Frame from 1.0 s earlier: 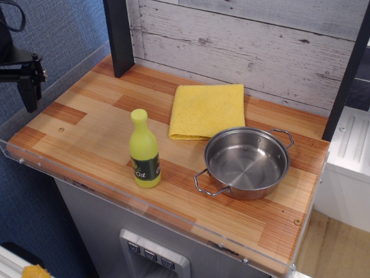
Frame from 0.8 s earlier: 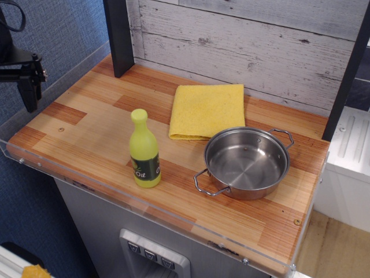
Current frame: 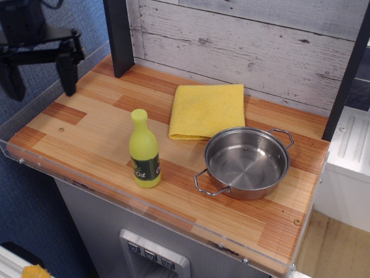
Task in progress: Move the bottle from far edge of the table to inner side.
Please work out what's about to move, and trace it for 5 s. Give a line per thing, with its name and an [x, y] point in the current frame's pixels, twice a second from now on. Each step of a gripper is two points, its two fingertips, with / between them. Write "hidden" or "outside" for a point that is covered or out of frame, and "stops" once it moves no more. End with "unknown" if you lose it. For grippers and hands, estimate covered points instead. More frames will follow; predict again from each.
yellow-green oil bottle: [145, 154] [145, 154] [145, 154] [143, 154] [142, 153] [133, 139] [119, 115] [102, 92] [93, 84] [94, 85] [95, 86]
black robot gripper: [18, 101]/[71, 96] [76, 100]/[129, 98] [95, 127]/[147, 131] [110, 133]/[147, 135] [124, 139]/[146, 140] [116, 123]/[136, 123] [100, 99]/[120, 97] [85, 77]/[104, 74] [77, 70]/[95, 66] [76, 71]/[97, 67] [64, 74]/[104, 66]

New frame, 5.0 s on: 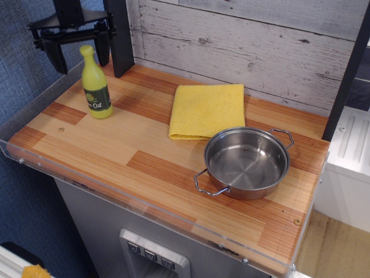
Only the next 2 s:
black robot gripper: [64, 74]/[104, 66] [63, 72]/[105, 64] [60, 49]/[103, 41] [86, 64]/[132, 58] [112, 79]/[160, 75]

